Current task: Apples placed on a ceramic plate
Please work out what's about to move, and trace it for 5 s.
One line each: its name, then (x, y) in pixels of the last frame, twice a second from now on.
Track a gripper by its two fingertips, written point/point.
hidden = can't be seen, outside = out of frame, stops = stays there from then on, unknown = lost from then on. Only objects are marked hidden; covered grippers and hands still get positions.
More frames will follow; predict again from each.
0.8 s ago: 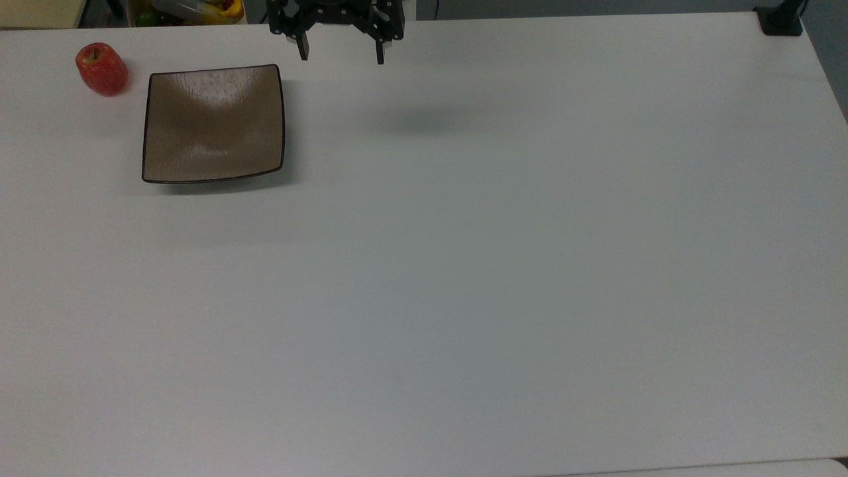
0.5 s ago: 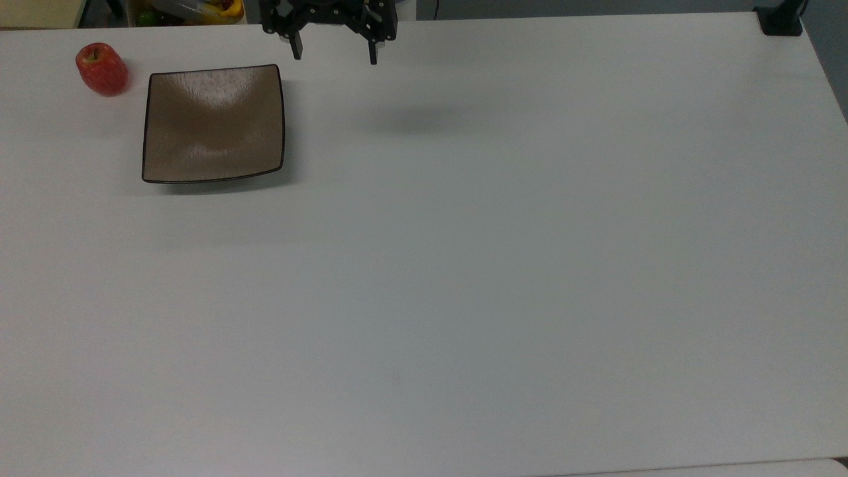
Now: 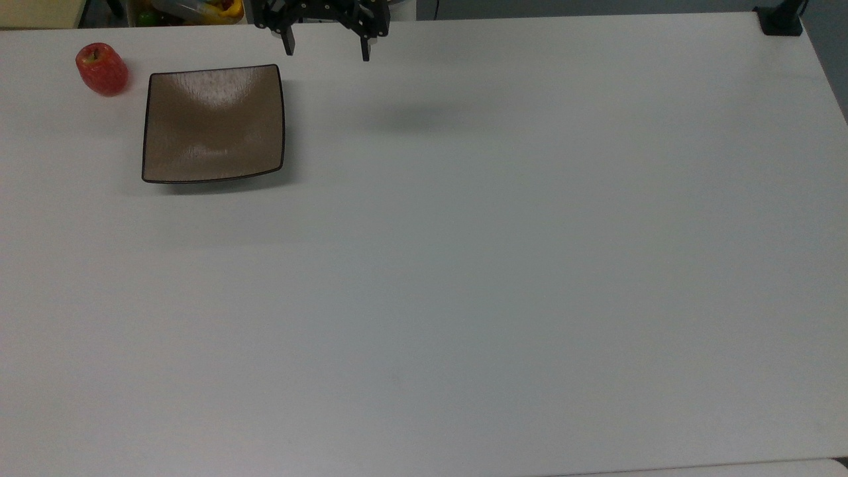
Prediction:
red apple: (102, 69) (102, 69) (102, 69) (102, 69) (102, 69) (102, 69) (102, 69) (100, 68) (96, 68) (82, 72) (82, 95)
gripper: (296, 44)/(368, 47) (223, 30)/(292, 40) (124, 22)/(188, 33) (101, 42)/(162, 54) (85, 48)/(143, 60) (69, 48)/(125, 63) (66, 53)/(122, 68) (69, 60)/(123, 74) (79, 68)/(119, 77) (65, 67)/(104, 77) (48, 85)/(88, 97)

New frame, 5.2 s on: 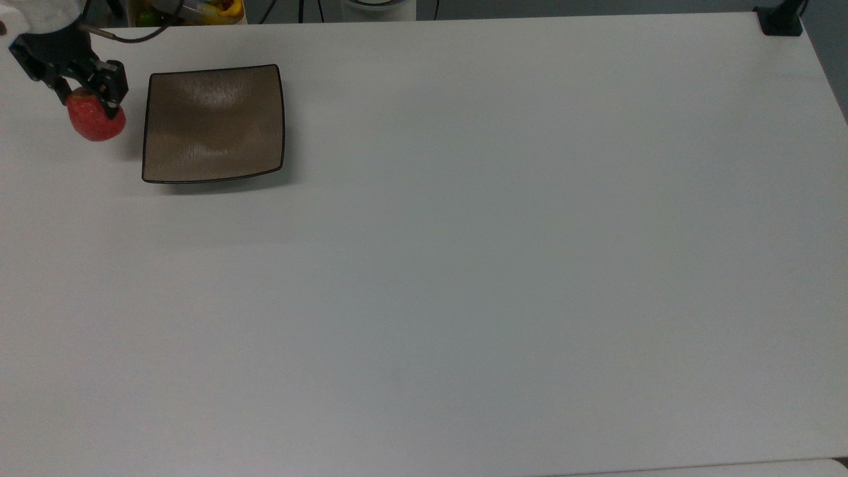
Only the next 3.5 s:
red apple: (95, 114) (162, 135) (208, 121) (220, 126) stops
gripper: (72, 105)/(112, 116) (142, 130)/(184, 137) (190, 118)/(231, 121) (189, 117)/(246, 120) (176, 112)/(235, 122) (220, 80)/(287, 91) (315, 58)/(387, 62) (329, 65)/(401, 68)

